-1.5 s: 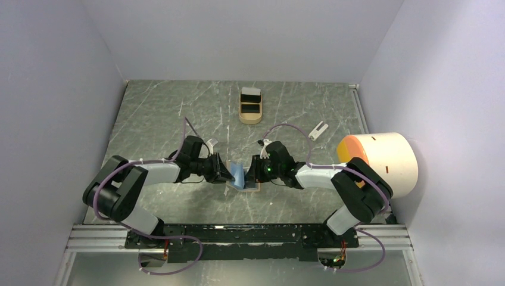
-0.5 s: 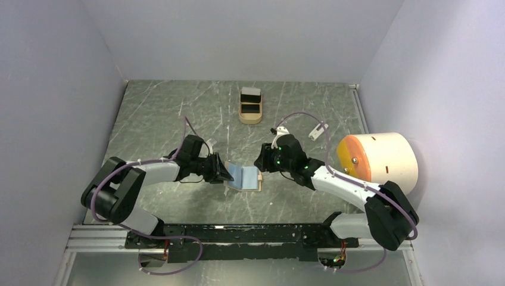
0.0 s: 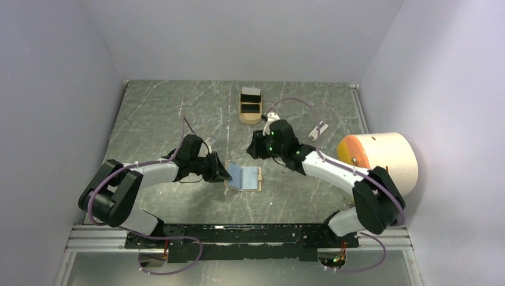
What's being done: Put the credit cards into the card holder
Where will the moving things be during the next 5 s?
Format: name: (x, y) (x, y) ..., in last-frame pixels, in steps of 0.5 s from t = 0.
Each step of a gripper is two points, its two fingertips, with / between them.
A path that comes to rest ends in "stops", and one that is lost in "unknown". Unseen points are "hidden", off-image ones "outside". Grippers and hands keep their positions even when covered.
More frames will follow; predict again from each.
black credit card: (251, 99) hidden hidden hidden hidden hidden hidden (252, 90) (252, 105) (252, 134) (241, 156)
robot's left gripper: (230, 179)/(231, 178) (231, 180)/(231, 180) (231, 184)/(231, 184) (231, 183)/(231, 183) (232, 183)/(232, 183) (232, 182)/(233, 182) (233, 182)/(233, 182) (232, 183)/(232, 182) (231, 181)/(231, 181) (226, 178)/(227, 177) (219, 184)/(222, 181)
robot's right gripper: (247, 150)/(256, 148) (246, 114)/(254, 109) (252, 105)/(259, 94) (250, 101)/(255, 88) (253, 97)/(257, 87) (257, 92)/(258, 89) (257, 91)/(257, 91) (259, 95)/(259, 95) (257, 92)/(257, 92) (255, 138)/(255, 138) (240, 165)/(240, 165)

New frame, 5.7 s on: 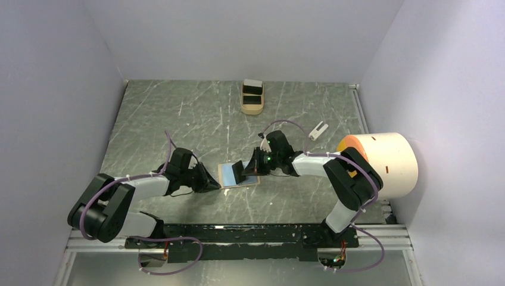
robot's left gripper: (219, 186)/(220, 185) (221, 186)/(222, 185) (222, 186)/(223, 185) (223, 185)/(223, 185) (224, 180)/(224, 180) stops
robot's right gripper: (243, 173)/(243, 173) (246, 171)/(246, 171) (246, 173)/(246, 173) (247, 172)/(247, 172) (249, 167)/(249, 167) (250, 167)/(250, 167) (248, 169)/(248, 169) (247, 171)/(247, 171) (245, 171)/(246, 171) (248, 164)/(252, 166) (247, 165)/(252, 166)

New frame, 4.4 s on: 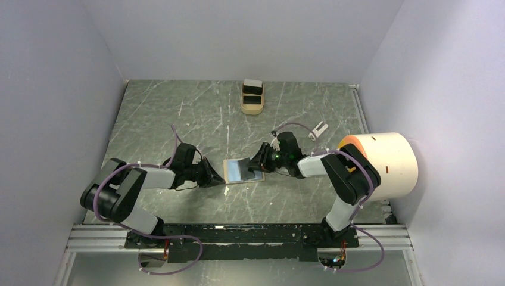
black credit card: (245, 169) (245, 169) (245, 169) (244, 169) (240, 169) (239, 170) (240, 169) (240, 169) (239, 169) (236, 167) (231, 165)
robot's left gripper: (224, 181)/(224, 181) (224, 181)/(225, 181) (225, 181)/(225, 181) (225, 181)/(225, 181) (225, 182)/(225, 182) (226, 182)/(226, 181) (227, 175)/(227, 175) (233, 172)/(233, 172) (233, 174)/(233, 174) (231, 172)/(231, 172) (219, 168)/(219, 167)
robot's right gripper: (247, 165)/(250, 167) (248, 164)/(252, 166) (242, 168)/(247, 169) (240, 168)/(246, 169) (235, 171)/(242, 172) (238, 168)/(247, 169) (247, 164)/(258, 164) (259, 159)/(270, 161) (260, 161)/(268, 162) (263, 168)/(268, 166) (247, 174)/(253, 169)

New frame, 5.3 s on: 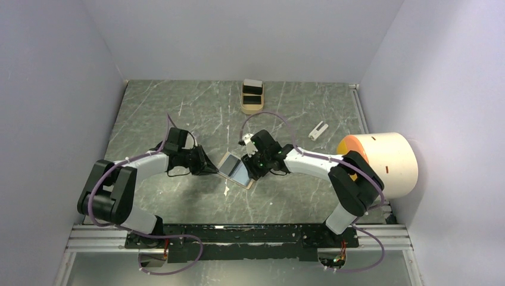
robot's left gripper: (217, 171)/(218, 170) (214, 174)/(218, 171) (220, 169)/(223, 166) (224, 170)/(226, 166) (211, 174)/(214, 169) (209, 168)/(211, 164) (211, 173)/(213, 171) (219, 173)/(222, 171) (235, 177)/(237, 176) (242, 178)/(244, 177) (243, 185)/(244, 185)
robot's right gripper: (249, 177)/(255, 171) (248, 180)/(254, 174) (249, 177)/(250, 176) (246, 179)/(246, 179) (240, 186)/(240, 186) (235, 184)/(235, 184) (233, 166)/(233, 166) (234, 160)/(236, 159) (234, 158)/(235, 158) (233, 157)/(235, 156) (249, 140)/(256, 138)

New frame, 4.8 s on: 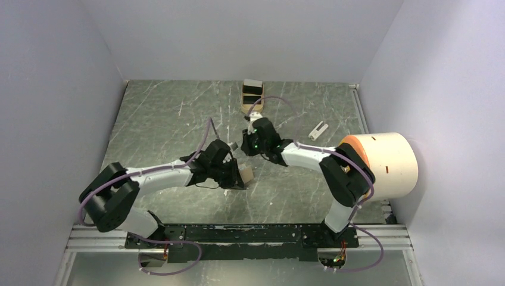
tan card holder with blue sleeves: (240, 176) (239, 176) (239, 176) (236, 178) (233, 185) (232, 188) (231, 178) (232, 179) hidden hidden hidden
robot's left gripper: (245, 188)/(246, 187) (233, 179)/(234, 179) (231, 181)/(232, 180) (231, 181)/(232, 180) (215, 188)/(221, 184) (217, 203)/(224, 197) (217, 181)/(222, 180) (226, 173)/(234, 178) (225, 176)/(239, 185) (222, 177)/(233, 184) (227, 175)/(228, 176)
robot's right gripper: (242, 147)/(244, 147) (253, 158)/(263, 155) (245, 171)/(256, 169) (241, 167)/(243, 167) (241, 178)/(241, 178) (239, 178)/(239, 178) (236, 166)/(236, 166) (237, 169)/(237, 169) (237, 166)/(237, 166) (236, 166)/(236, 166) (244, 150)/(250, 154)

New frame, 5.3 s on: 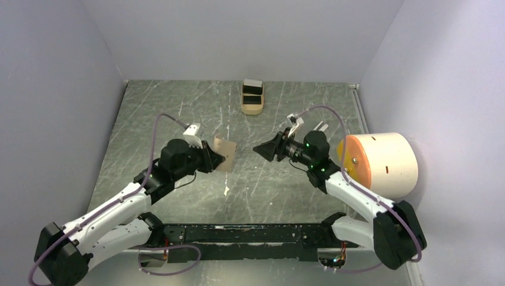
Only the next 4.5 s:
tan card holder with blue sleeves: (224, 154) (243, 152) (243, 156) (242, 159) (241, 165) (238, 183) stops
robot's left gripper: (223, 157)/(224, 157) (241, 155)/(241, 155) (240, 160)/(240, 160) (240, 162)/(240, 161) (237, 170)/(239, 168) (229, 190)/(233, 185) (218, 178)/(222, 175) (228, 180)/(230, 179) stops
robot's right gripper: (254, 148)/(261, 145) (258, 164)/(262, 149) (253, 167)/(257, 150) (251, 161)/(253, 154) (250, 168)/(251, 167) (246, 179)/(247, 178) (244, 180)/(244, 179) (244, 178)/(244, 177) (245, 171)/(249, 166) (254, 166)/(260, 168)

